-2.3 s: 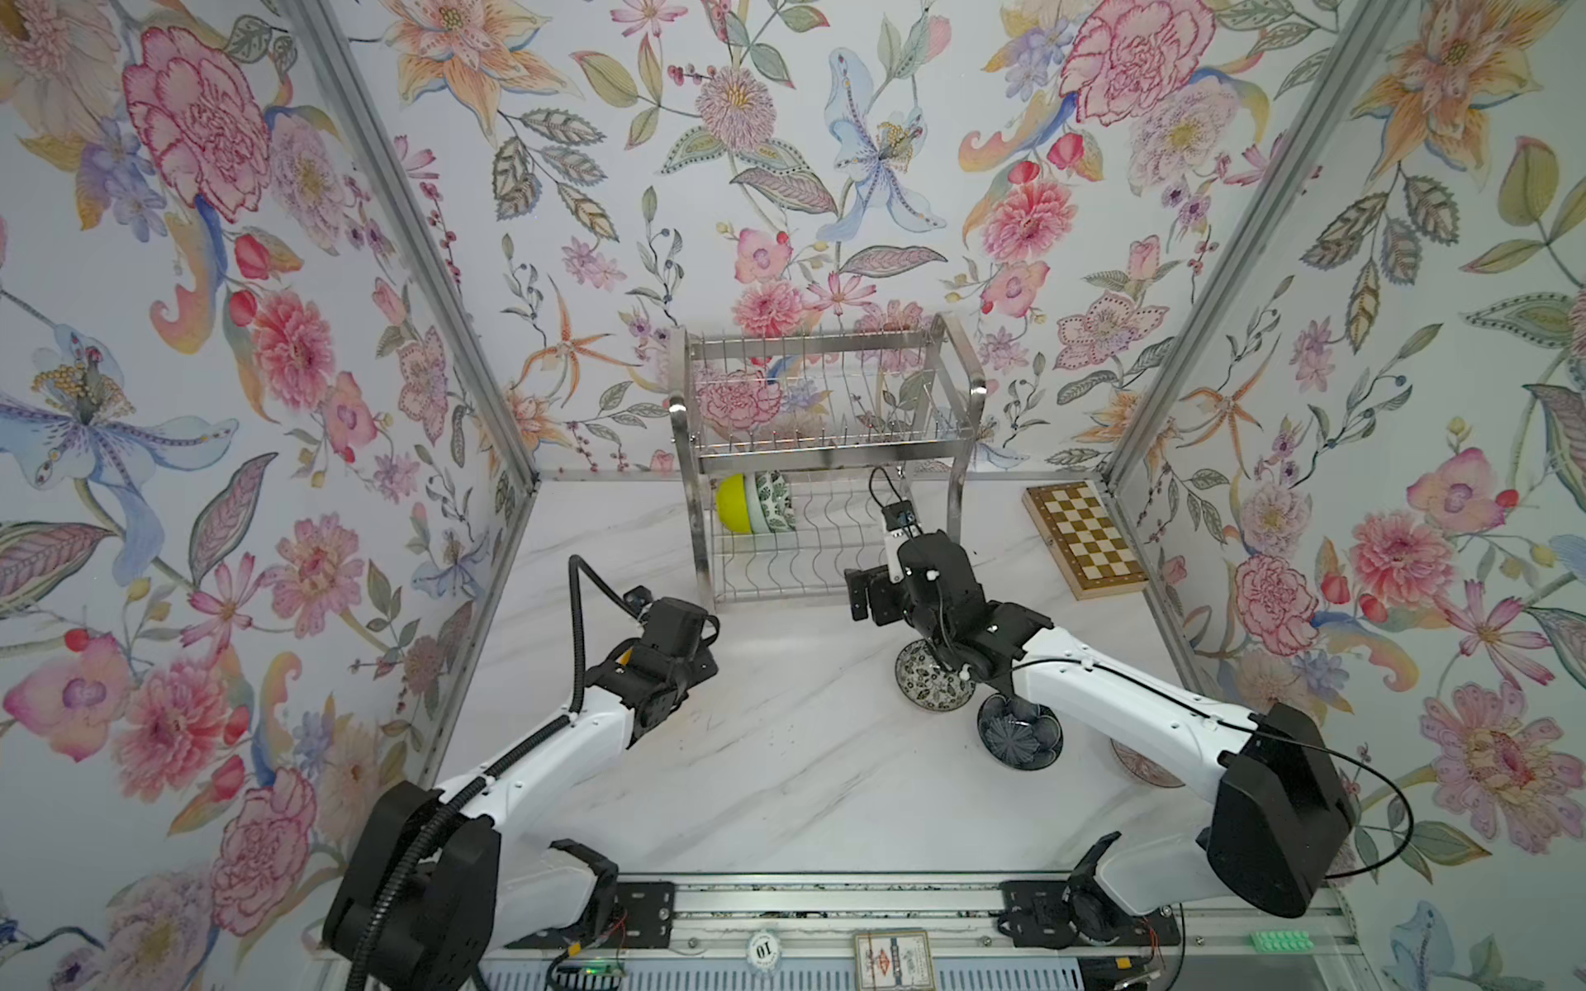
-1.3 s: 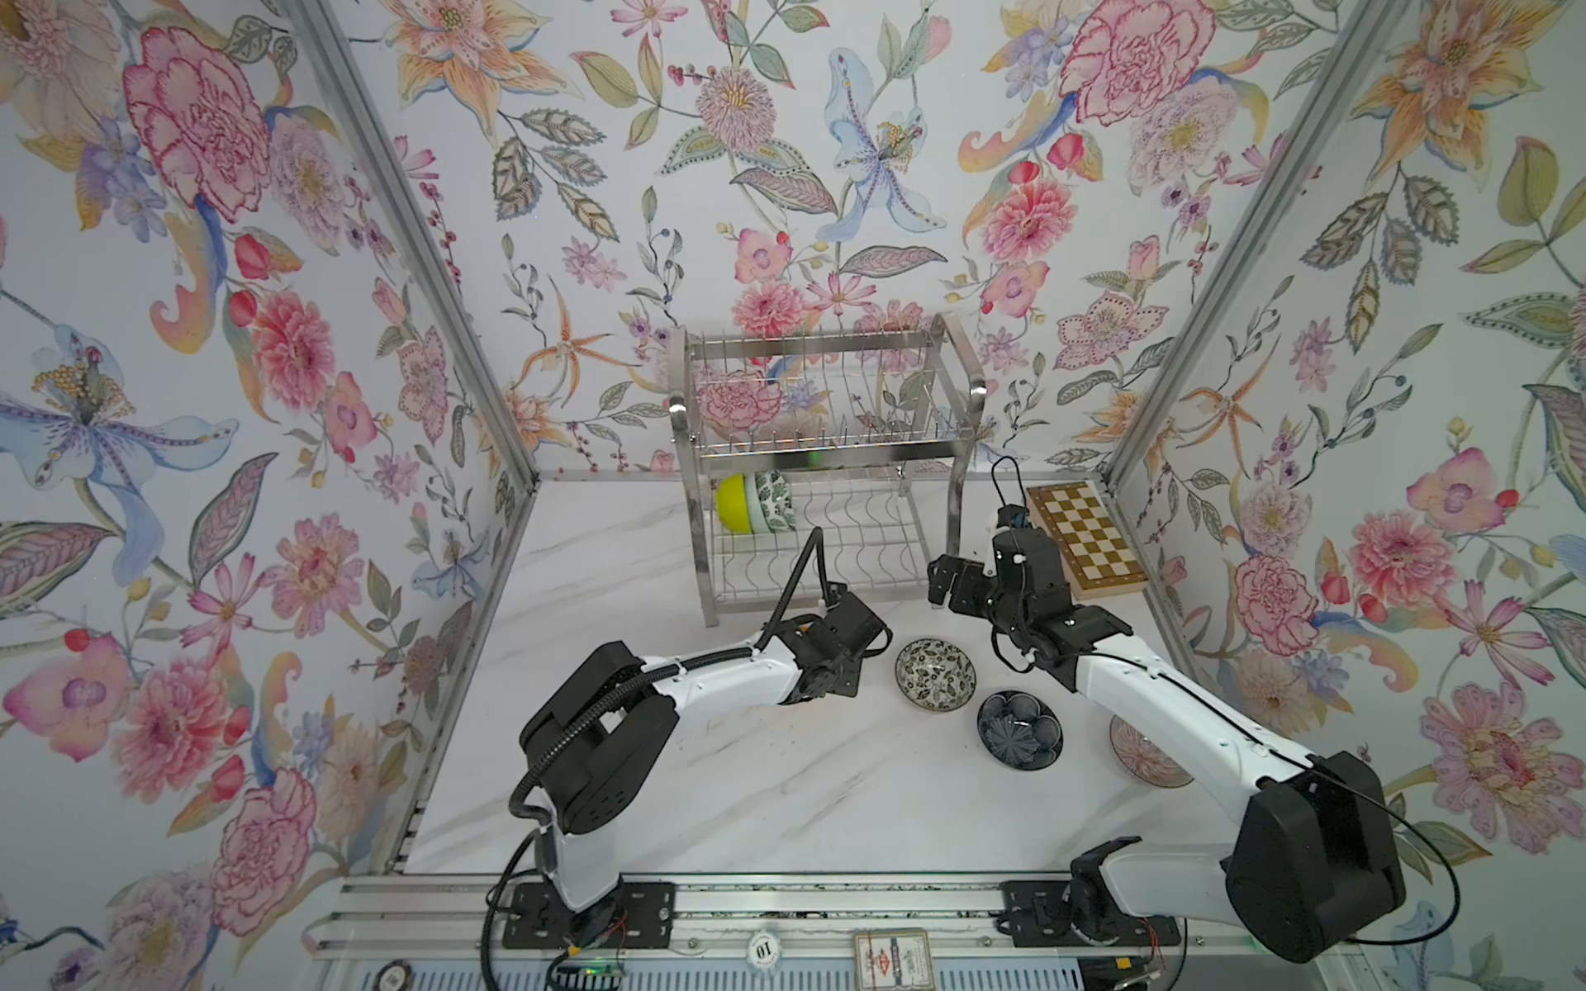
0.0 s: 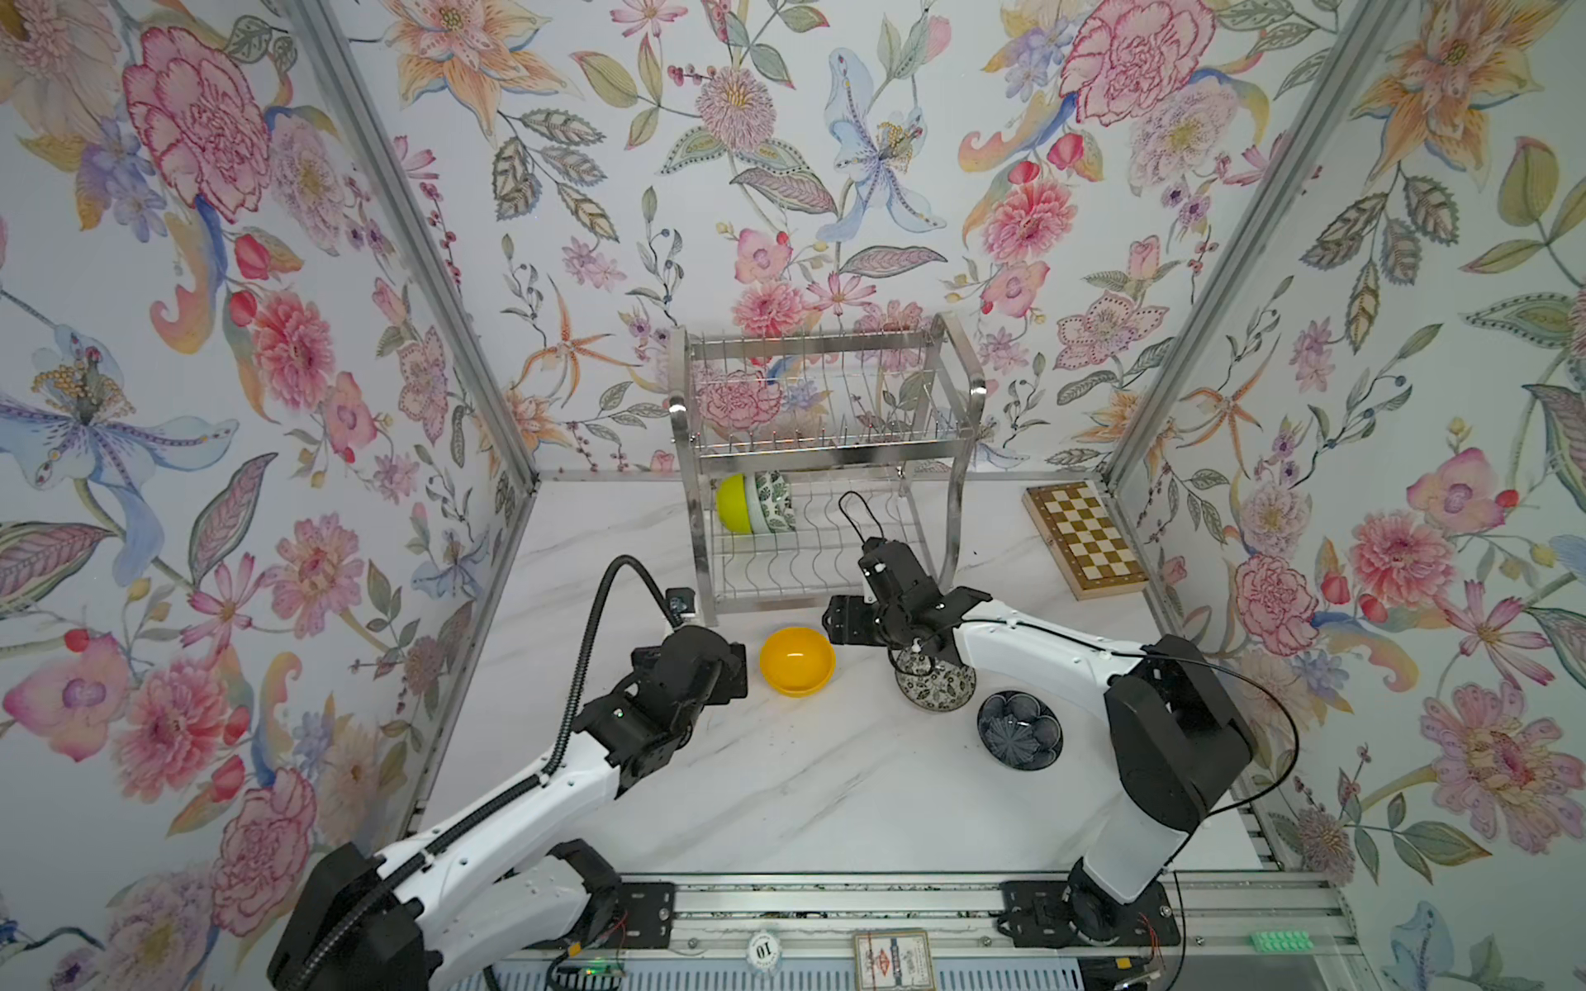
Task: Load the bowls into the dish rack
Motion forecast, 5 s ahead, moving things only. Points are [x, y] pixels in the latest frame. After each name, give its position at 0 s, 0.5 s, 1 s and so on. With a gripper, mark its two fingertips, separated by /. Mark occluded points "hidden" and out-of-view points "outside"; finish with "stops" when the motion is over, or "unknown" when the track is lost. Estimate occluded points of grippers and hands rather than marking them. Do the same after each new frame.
yellow bowl: [796, 659] [796, 659] [800, 661] [805, 635] [810, 609] [815, 582] [809, 584] [800, 578] [792, 567] [796, 569] [811, 574]
robot's left gripper: [668, 648]/[736, 647] [681, 665]/[741, 653] [701, 673]/[755, 657] [728, 653]/[778, 636] [753, 616]/[802, 601] [773, 605]/[808, 595] [783, 593]/[788, 591] [776, 578]/[781, 576] [751, 567]/[756, 565] [765, 569]/[771, 568] [773, 566]/[778, 566]
robot's right gripper: [825, 620]/[867, 622] [814, 651]/[841, 651] [826, 658]/[835, 658] [842, 620]/[846, 620] [857, 578]/[861, 578] [846, 575]/[850, 575] [840, 581]/[845, 580] [835, 567]/[868, 568] [874, 550]/[926, 570] [916, 537]/[941, 587] [907, 541]/[905, 599]

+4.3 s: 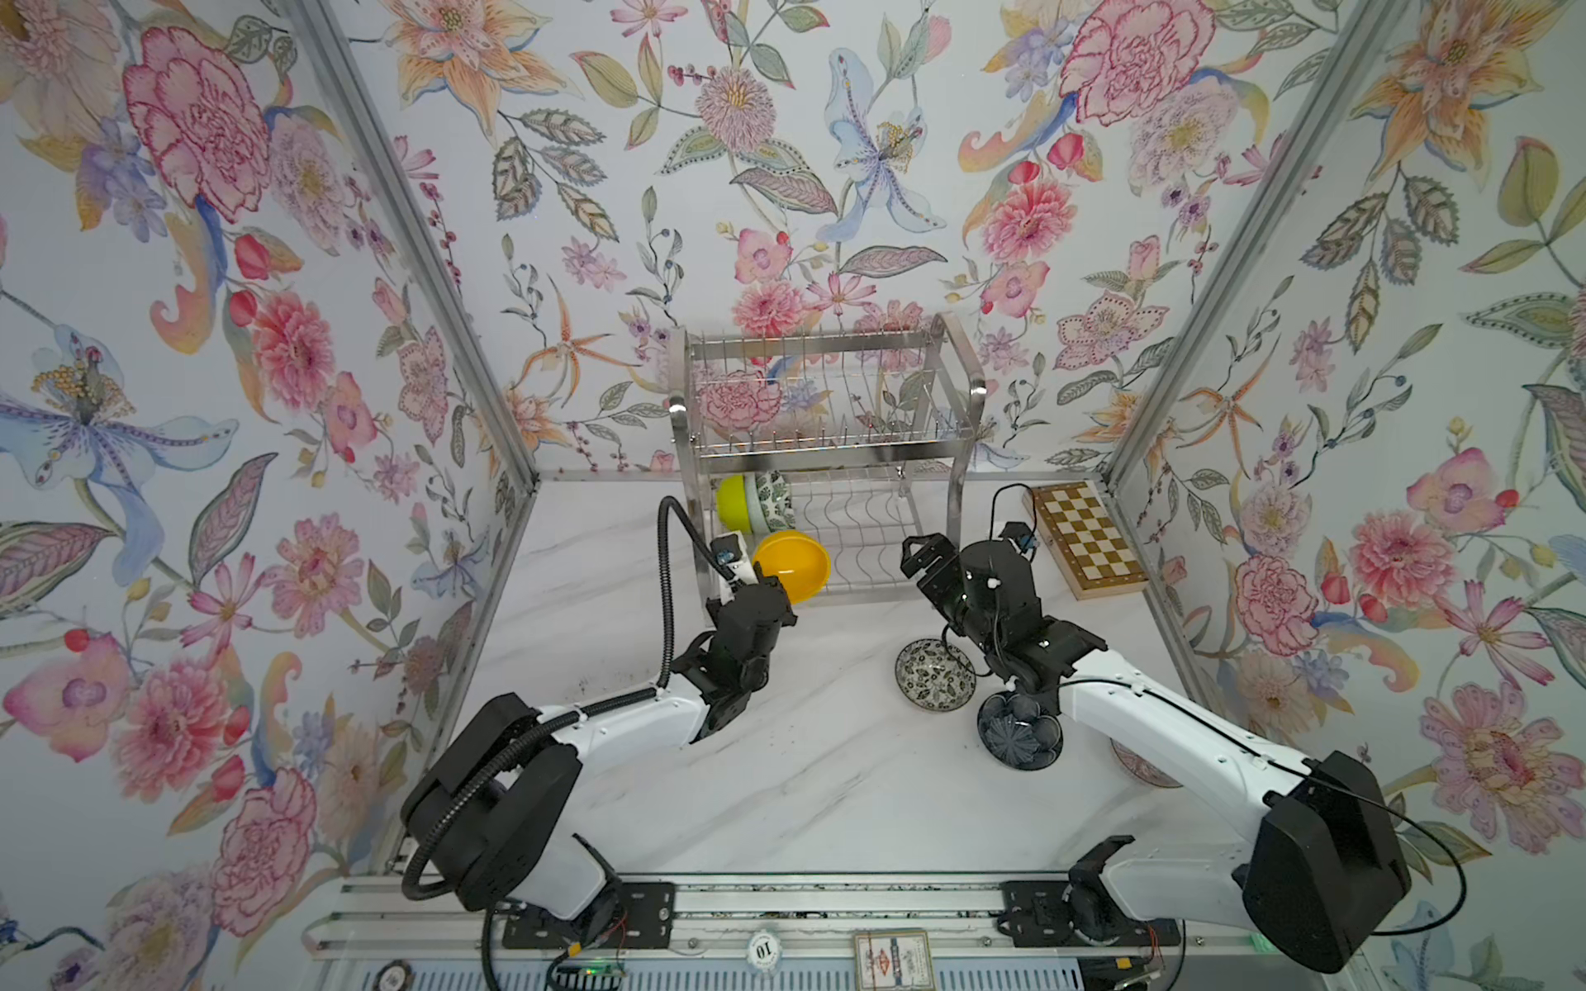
yellow bowl: [790, 567] [805, 572] [819, 577] [829, 579] [833, 577] [833, 576] [835, 561] [847, 536] [842, 513] [835, 495] [823, 492]
robot's left gripper: [753, 567]/[759, 566] [769, 567]/[775, 566] [780, 570]/[785, 570] [790, 574]/[796, 574] [798, 576]/[804, 575] [797, 574]/[803, 574] [775, 579]/[816, 577] [734, 565]/[797, 560] [744, 576]/[802, 566] [738, 559]/[799, 557] [737, 547]/[798, 557]
robot's right gripper: [905, 542]/[943, 583] [916, 546]/[923, 604] [887, 536]/[878, 593] [858, 523]/[845, 564] [841, 527]/[831, 551] [837, 541]/[835, 548] [844, 528]/[843, 532] [829, 512]/[830, 515] [816, 507]/[817, 509] [811, 483]/[813, 484] [800, 480]/[801, 481]

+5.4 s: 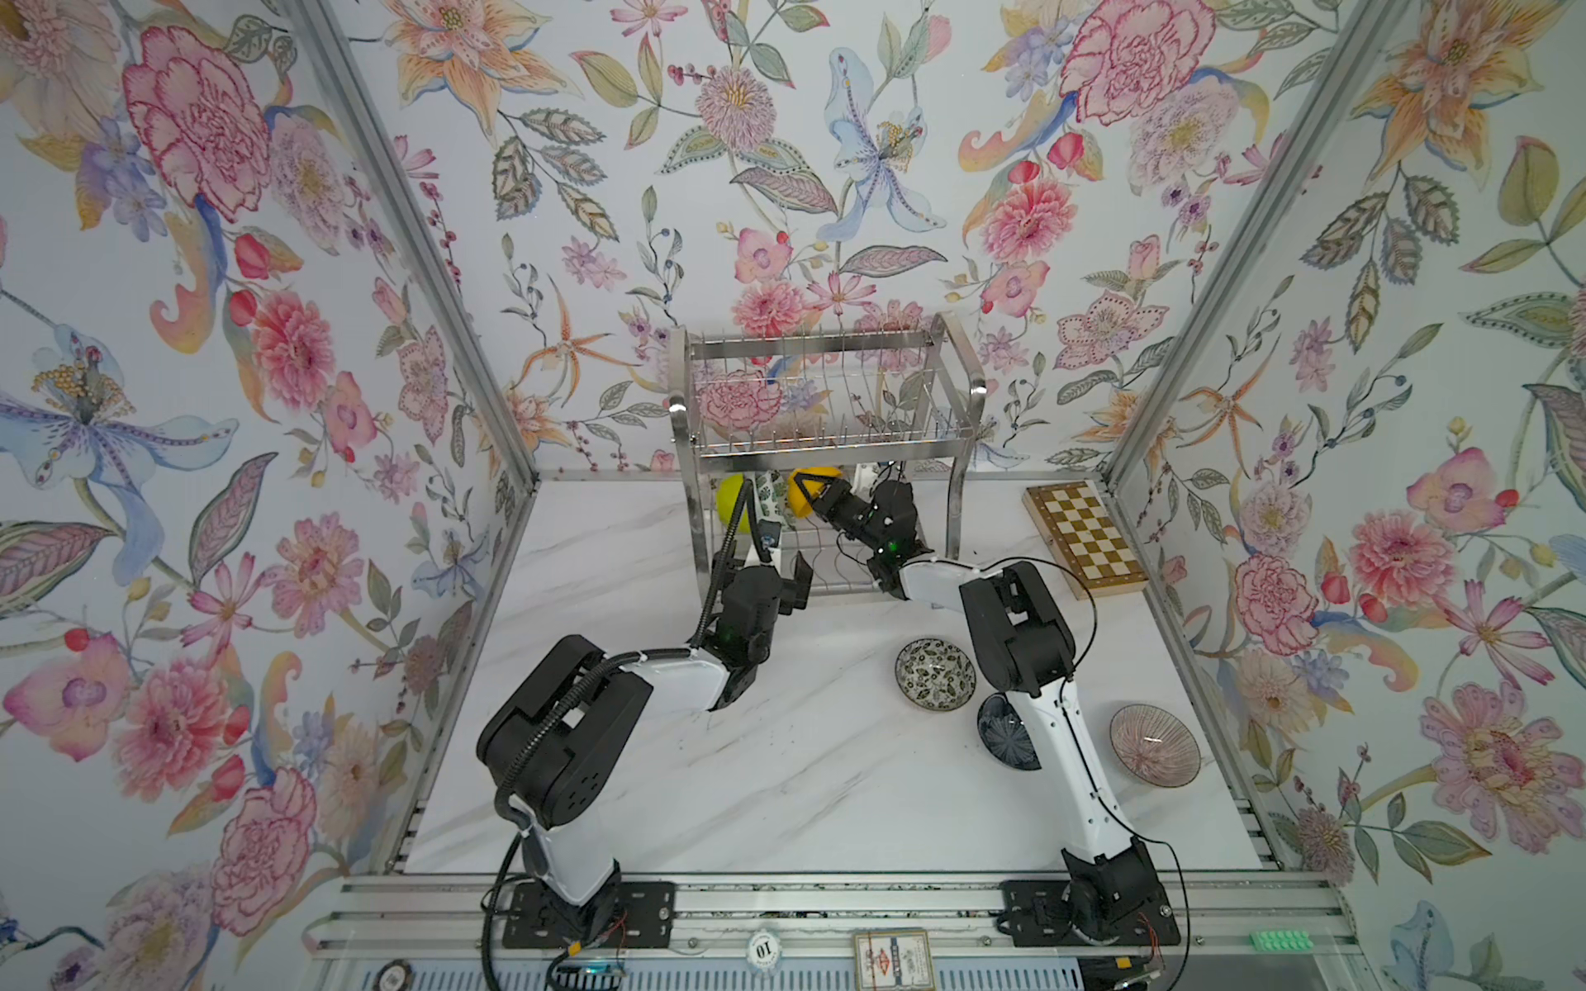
robot's left gripper: [737, 544]/[798, 555] [728, 557]/[788, 567] [722, 562]/[782, 569] [717, 569]/[778, 575] [714, 576]/[775, 580] [713, 575]/[775, 580] [713, 575]/[774, 579] [711, 576]/[773, 578] [712, 576]/[775, 579] [715, 584]/[780, 587] [710, 600]/[777, 603]
robot's right gripper: [796, 476]/[797, 477] [789, 476]/[790, 477] [782, 480]/[782, 482] [780, 484]/[782, 486] [782, 486]/[785, 490] [782, 487]/[787, 493] [783, 486]/[791, 493] [784, 486]/[796, 496] [789, 483]/[808, 499] [800, 496]/[826, 515] [803, 521]/[840, 532]

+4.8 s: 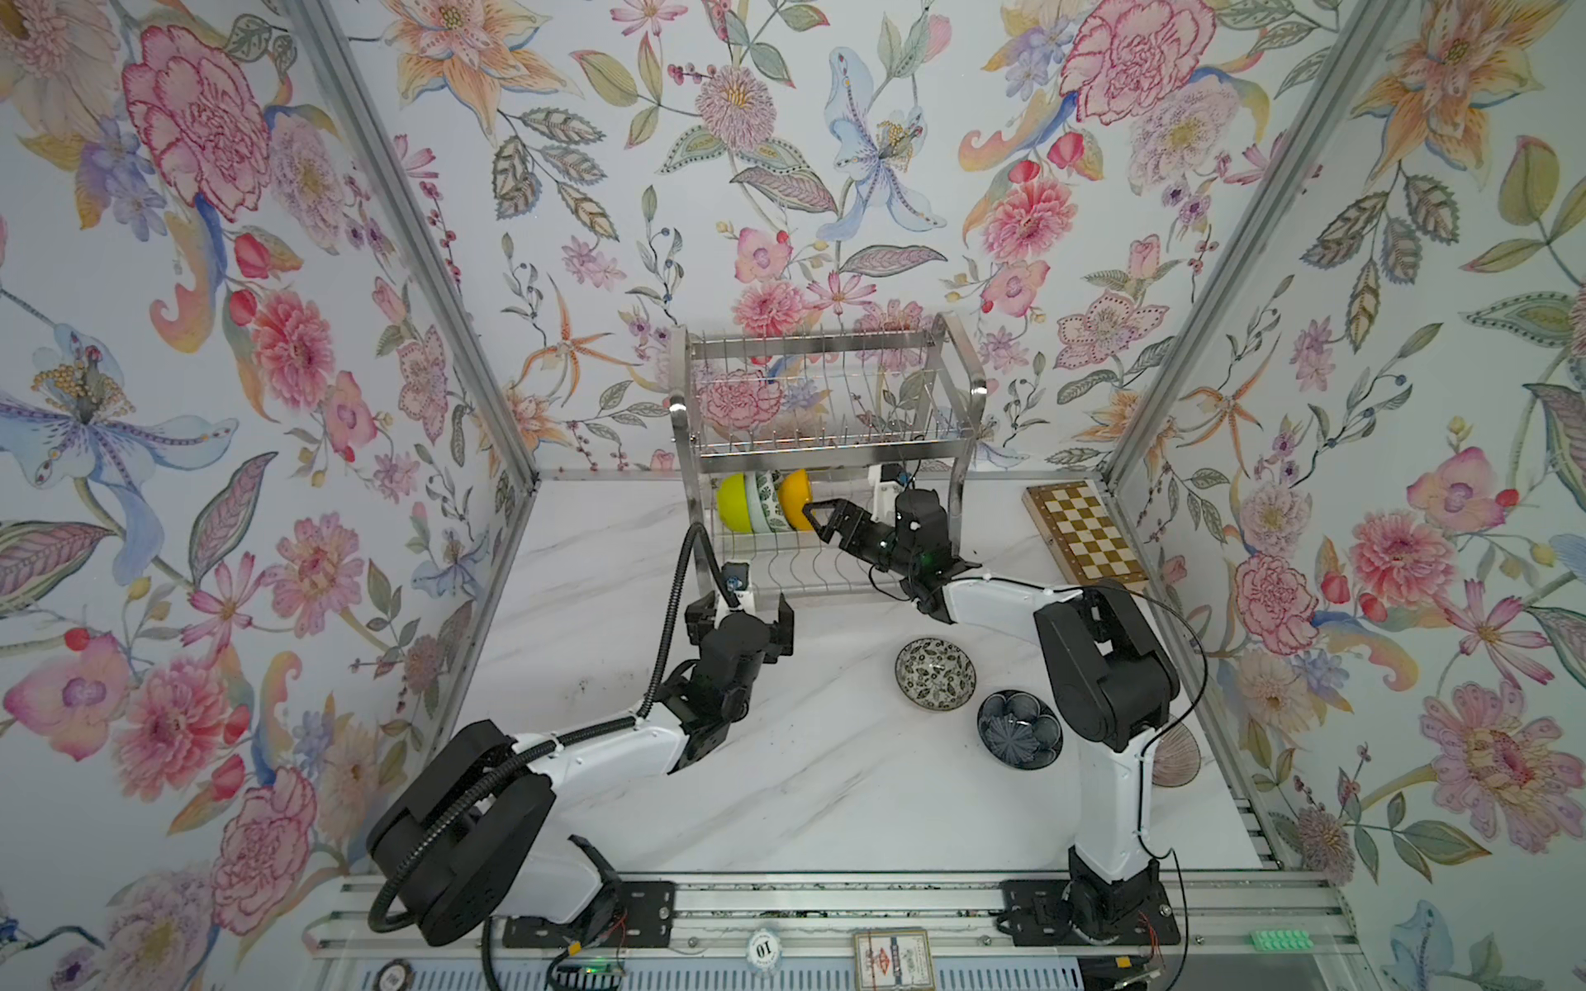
pink bowl with black-and-white patterned interior: [934, 674] [934, 674] [934, 674] [934, 674] [934, 674] [929, 666] [919, 638] [884, 606] [839, 592] [819, 592] [809, 598]
robot's left gripper: [717, 595]/[782, 599] [723, 612]/[790, 621] [786, 624]/[852, 641] [815, 623]/[881, 644] [814, 626]/[880, 646] [810, 629]/[876, 647] [796, 628]/[863, 642] [795, 610]/[858, 613] [783, 599]/[819, 591] [797, 592]/[806, 590] [782, 600]/[792, 598]
robot's right gripper: [803, 509]/[835, 524] [814, 566]/[867, 568] [930, 614]/[993, 623] [956, 660]/[995, 668] [954, 669]/[973, 673] [945, 675]/[953, 676] [941, 647]/[945, 647] [910, 599]/[914, 599] [866, 577]/[870, 576] [849, 578]/[852, 578] [834, 571]/[866, 569]

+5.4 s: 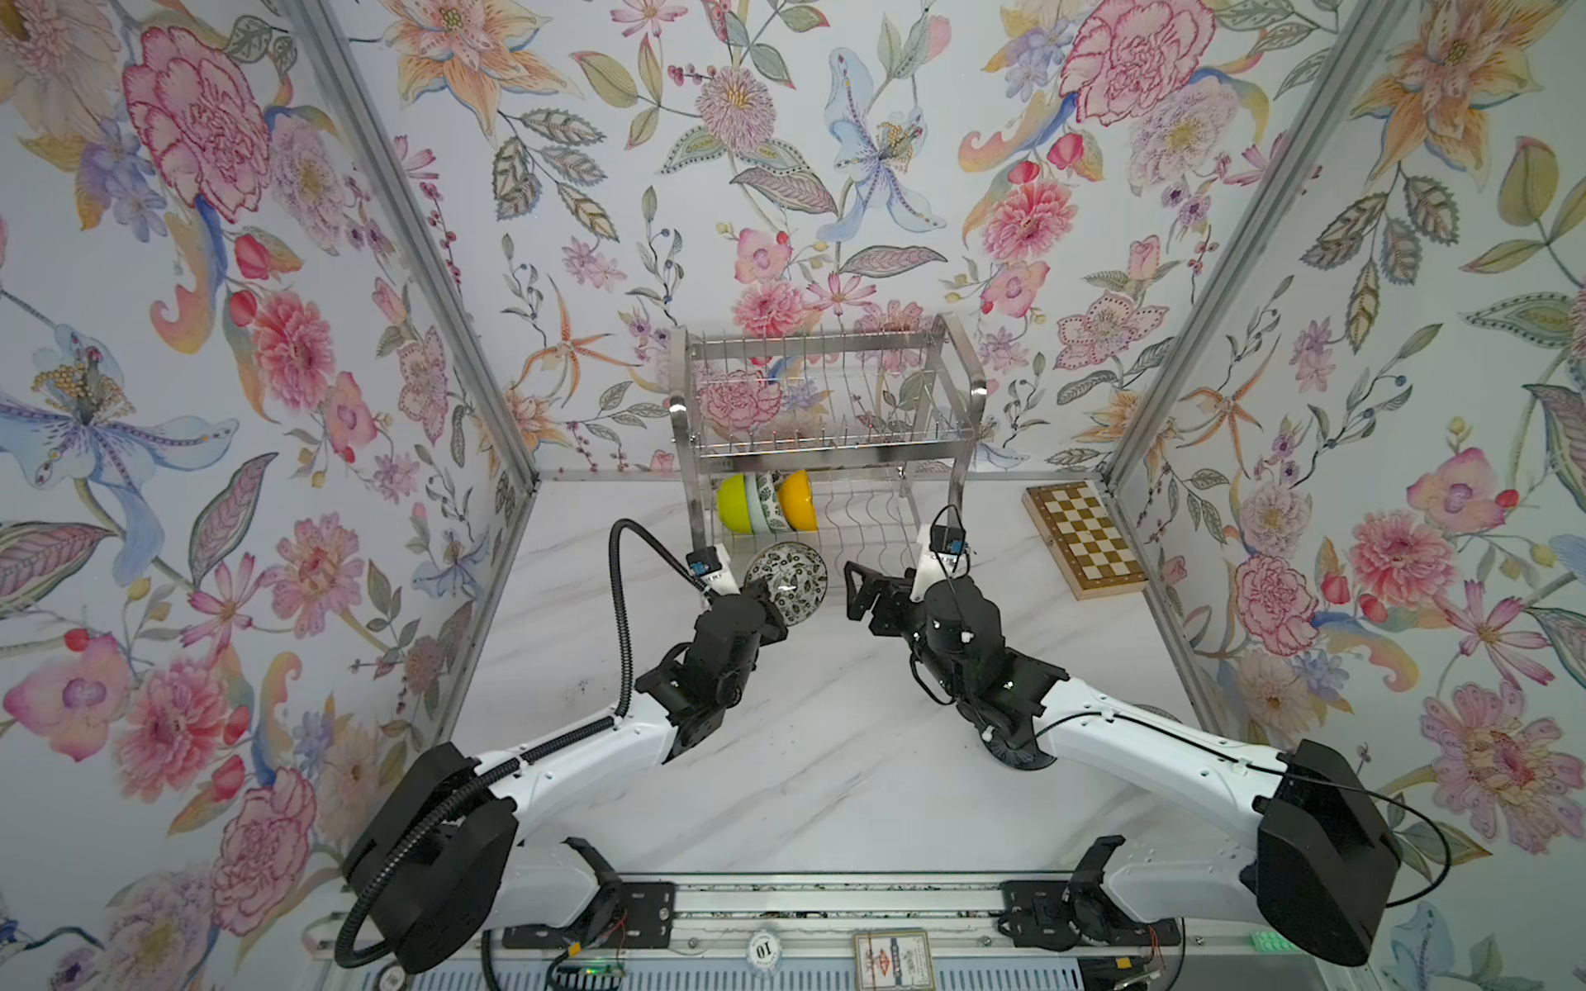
pink bowl with black-and-white patterned interior: [786, 582] [795, 578] [808, 579] [824, 581] [835, 582] [830, 580] [826, 575] [823, 561] [841, 551] [852, 536] [851, 510]
robot's left gripper: [754, 585]/[764, 582] [751, 570]/[762, 568] [780, 580]/[791, 580] [786, 579]/[797, 579] [790, 579]/[801, 579] [792, 579]/[803, 580] [783, 582]/[803, 582] [760, 585]/[824, 588] [759, 589]/[822, 590] [752, 583]/[811, 579] [764, 560]/[823, 559]
robot's right gripper: [850, 565]/[906, 572] [883, 547]/[927, 579] [898, 534]/[908, 589] [888, 520]/[879, 578] [857, 529]/[848, 567] [826, 543]/[823, 556] [820, 550]/[819, 554] [828, 531]/[827, 535] [851, 516]/[852, 518] [838, 514]/[840, 515] [830, 497]/[832, 497]

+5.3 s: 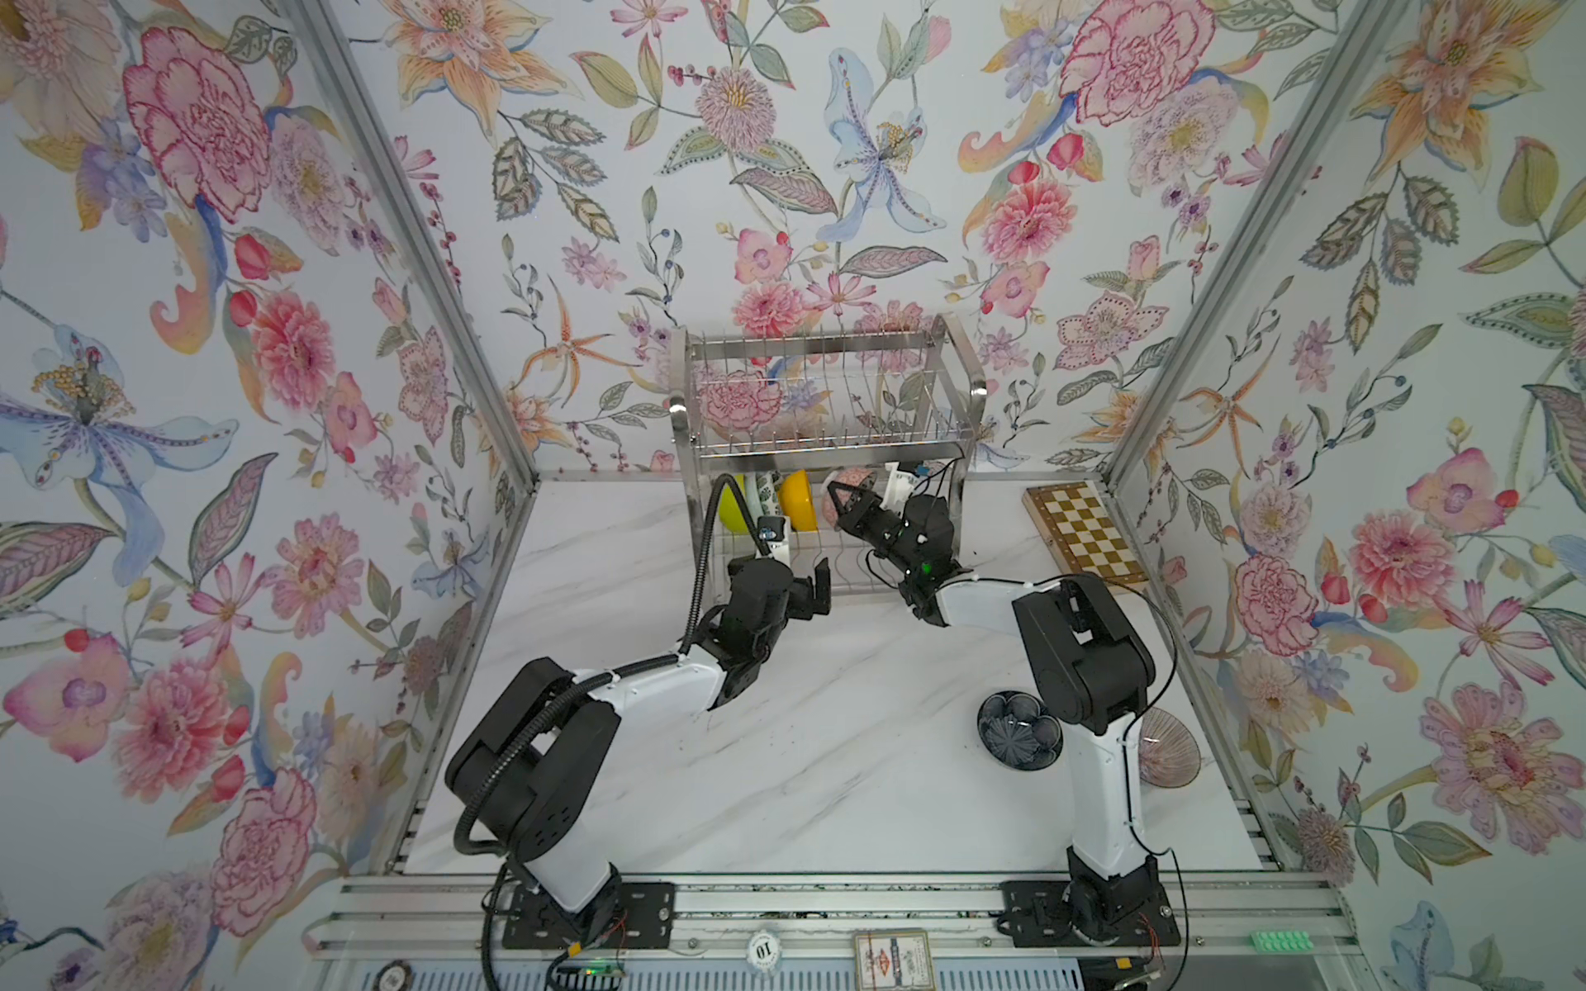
robot's left gripper: [764, 555]/[824, 561] [761, 549]/[821, 563] [761, 546]/[821, 562] [759, 546]/[818, 562] [759, 547]/[819, 562] [758, 551]/[817, 565] [753, 555]/[814, 568] [749, 563]/[810, 574] [747, 562]/[808, 572] [746, 571]/[807, 581] [743, 579]/[806, 589]

